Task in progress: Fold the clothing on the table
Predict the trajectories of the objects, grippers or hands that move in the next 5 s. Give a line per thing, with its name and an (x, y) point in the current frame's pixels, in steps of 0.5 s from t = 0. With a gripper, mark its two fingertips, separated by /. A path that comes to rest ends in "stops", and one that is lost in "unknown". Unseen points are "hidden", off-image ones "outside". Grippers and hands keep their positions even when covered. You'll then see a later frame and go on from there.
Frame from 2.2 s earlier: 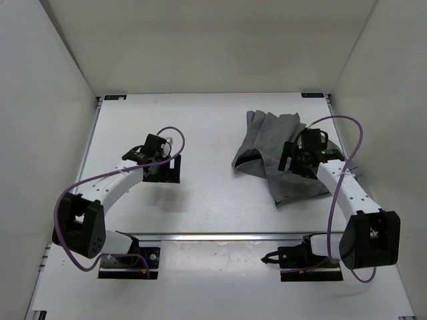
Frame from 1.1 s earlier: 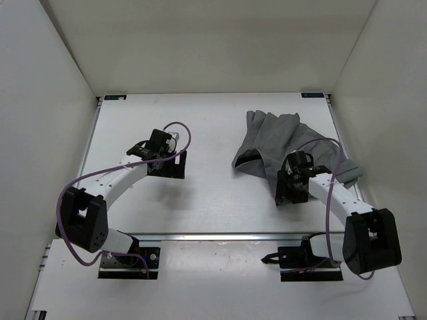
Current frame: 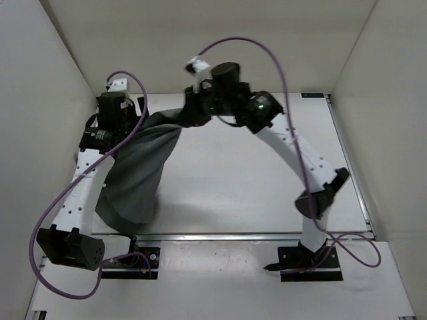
grey pleated skirt: (132, 167) (199, 168) (204, 166) (204, 165) (205, 161) (206, 161) (206, 161) (208, 164) (209, 166) (213, 166) (223, 167)
robot's left gripper: (125, 122)/(151, 118) (135, 123)/(160, 120) (166, 142)/(187, 143) (195, 152)/(197, 151) (197, 106)/(205, 104) (174, 140)/(189, 139) (170, 162)/(177, 161) (174, 162)/(180, 162) (183, 175)/(183, 175) (177, 173)/(177, 173) (183, 177)/(183, 177)
robot's right gripper: (180, 120)/(180, 120) (233, 151)/(248, 150) (241, 150)/(256, 148) (251, 150)/(260, 150) (256, 135)/(265, 135) (225, 157)/(237, 155) (218, 177)/(218, 177) (262, 185)/(264, 184) (245, 171)/(245, 171) (225, 186)/(225, 186) (258, 181)/(258, 181)

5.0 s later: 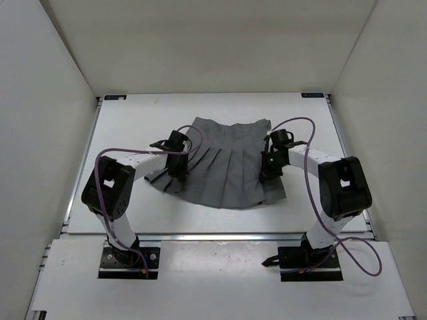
grey pleated skirt: (223, 167) (226, 170) (226, 170) (226, 170) (226, 170) (227, 159) (227, 125) (224, 108) (220, 129) (216, 150) (213, 166)
robot's left gripper: (184, 178)/(184, 178) (188, 177)/(200, 177) (181, 132)/(200, 130) (186, 127)/(202, 125) (186, 132)/(198, 130) (195, 128)/(195, 128) (188, 71)/(188, 71) (183, 172)/(183, 172) (182, 155)/(182, 155) (178, 159)/(180, 159) (164, 144)/(185, 142)
robot's right gripper: (260, 180)/(260, 180) (257, 160)/(269, 161) (261, 120)/(277, 122) (258, 127)/(272, 129) (254, 128)/(267, 129) (261, 127)/(261, 127) (281, 66)/(281, 66) (271, 176)/(271, 176) (264, 155)/(264, 155) (251, 152)/(253, 152) (256, 140)/(273, 140)

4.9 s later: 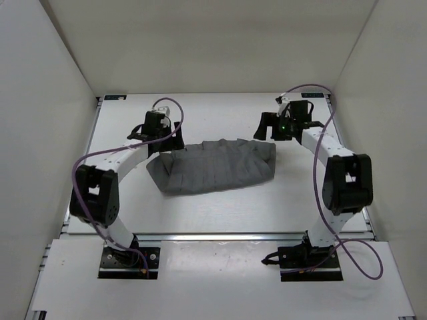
grey pleated skirt: (213, 166) (213, 166) (216, 163) (221, 160) (220, 161) (219, 162) (211, 162) stops
robot's left gripper: (164, 147)/(184, 145) (162, 174)/(183, 172) (173, 179)/(175, 178) (195, 171)/(195, 171) (210, 167)/(211, 167) (207, 170)/(208, 169) (172, 160)/(179, 157) (208, 149)/(210, 148) (193, 161)/(196, 161) (173, 150)/(187, 148) (185, 176)/(188, 176)
robot's right gripper: (254, 137)/(271, 137) (257, 171)/(275, 171) (260, 168)/(260, 168) (270, 139)/(270, 139) (224, 147)/(224, 147) (205, 160)/(210, 159) (219, 139)/(230, 138) (224, 159)/(224, 159) (223, 157)/(223, 157) (221, 154)/(226, 153) (227, 160)/(228, 160)

